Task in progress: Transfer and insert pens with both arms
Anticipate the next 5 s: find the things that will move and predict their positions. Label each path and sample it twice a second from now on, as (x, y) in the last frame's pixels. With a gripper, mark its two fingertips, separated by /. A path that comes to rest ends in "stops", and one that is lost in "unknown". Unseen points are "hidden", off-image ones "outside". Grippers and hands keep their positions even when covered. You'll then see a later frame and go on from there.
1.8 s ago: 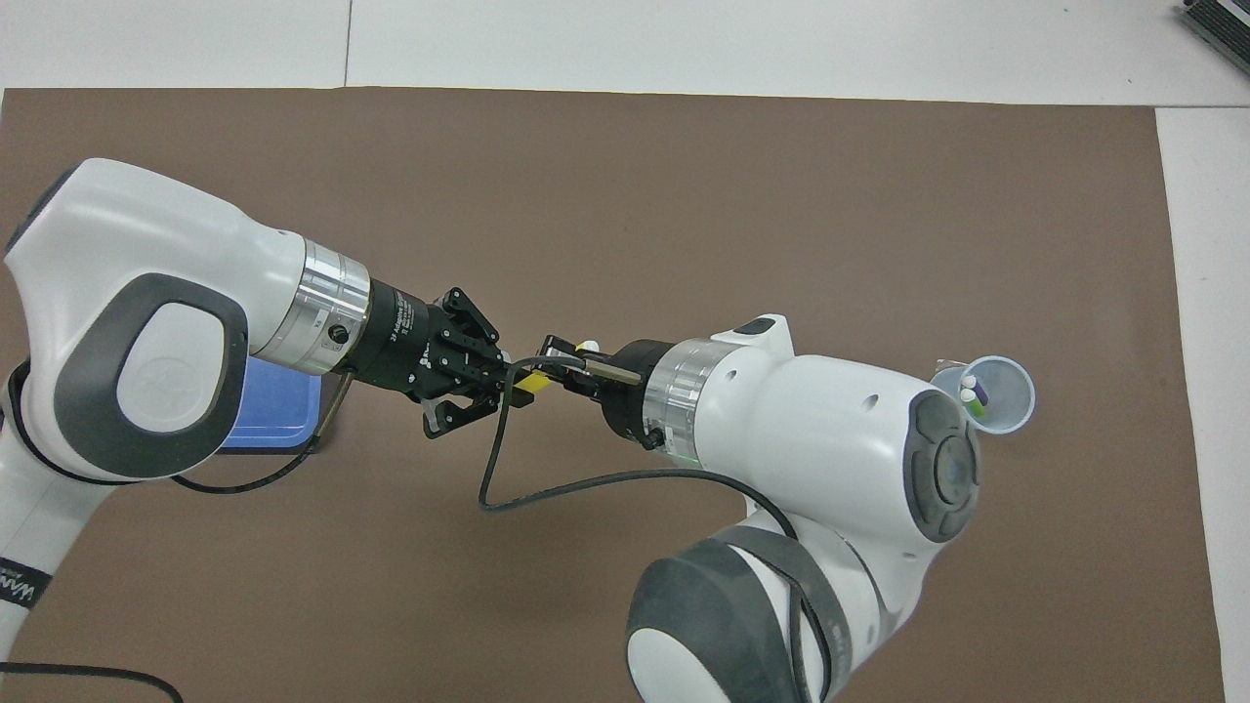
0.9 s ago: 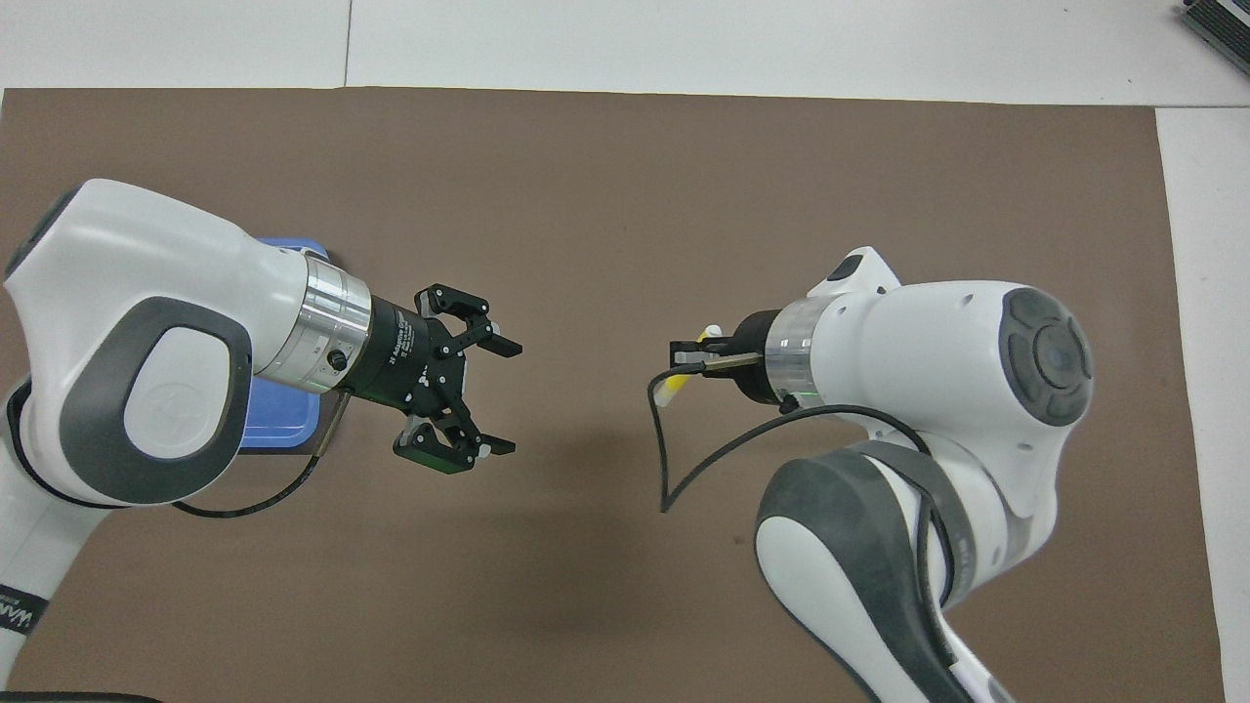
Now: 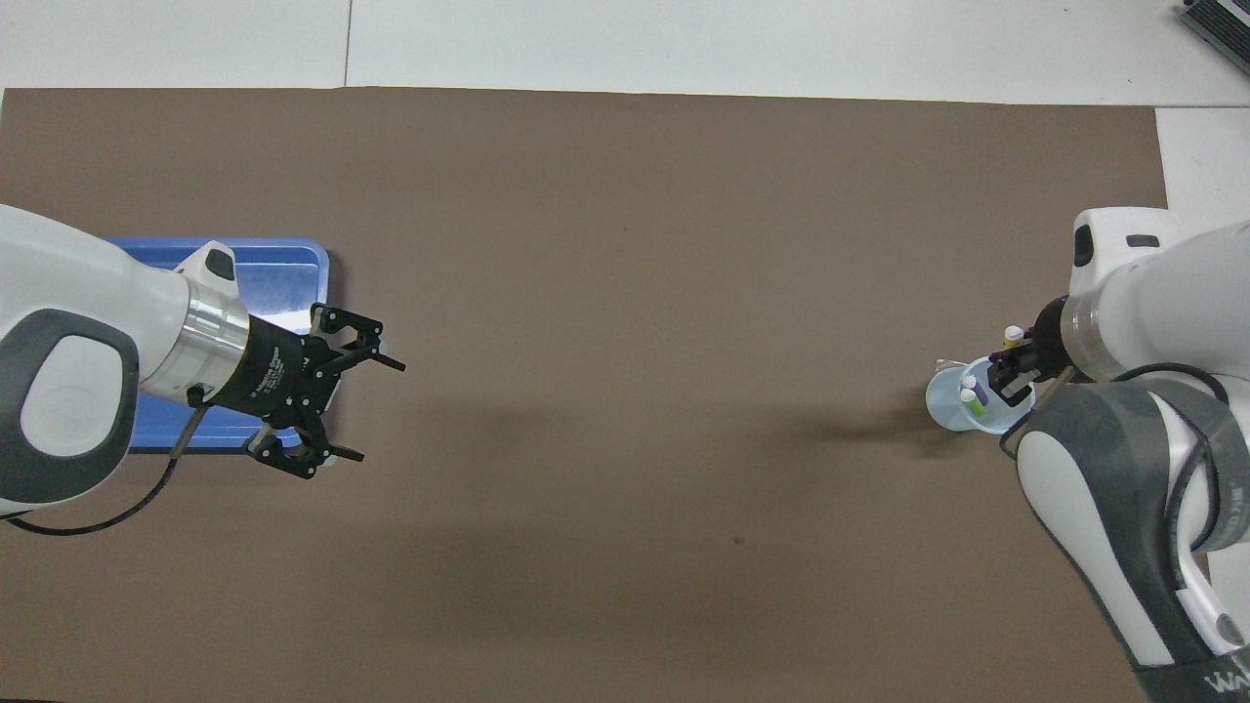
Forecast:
yellow pen with white cap: (1004, 363) (989, 369) (983, 377) stops
robot's left gripper: (393, 365)/(357, 447) (330, 378)/(275, 448) (294, 363)/(228, 422) (250, 354)/(175, 405) (222, 348)/(139, 391) (199, 334)/(113, 377) (153, 326)/(58, 362) (93, 326)/outside (117, 322)/(12, 343) (121, 316)/(15, 336) (138, 300)/(32, 317)
robot's right gripper: (1014, 346)/(1003, 357) (995, 350)/(984, 360) (1005, 344)/(979, 369) (1076, 306)/(1013, 362) (1130, 314)/(1043, 357) (1096, 313)/(1008, 351) (1121, 319)/(1029, 349) (1115, 321)/(1023, 351) (1120, 322)/(1028, 351) (1121, 322)/(1028, 351) (1133, 319)/(1039, 346)

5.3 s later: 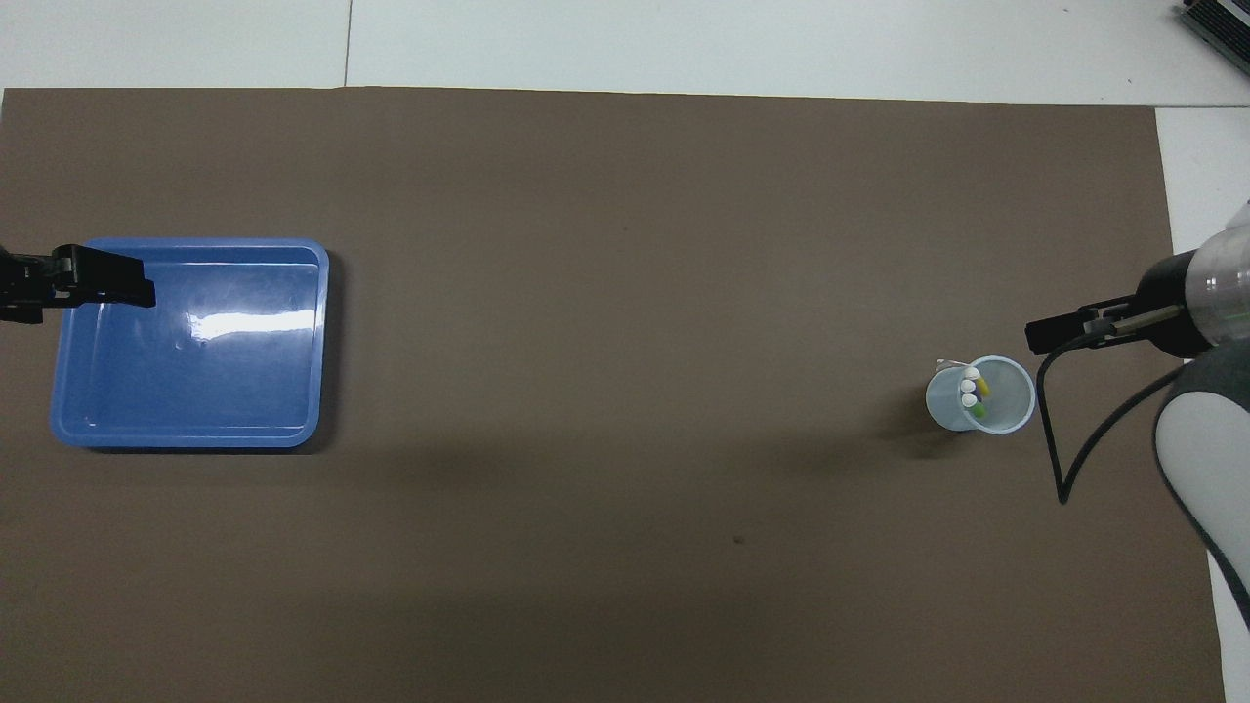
robot's right gripper: (1134, 313)/(1039, 335) (1163, 301)/(1064, 319) (1174, 301)/(1075, 317) (1172, 301)/(1073, 317) (1174, 302)/(1075, 317) (1176, 301)/(1077, 316) (1184, 301)/(1085, 315) (1190, 302)/(1091, 316) (1196, 316)/(1096, 330) stops

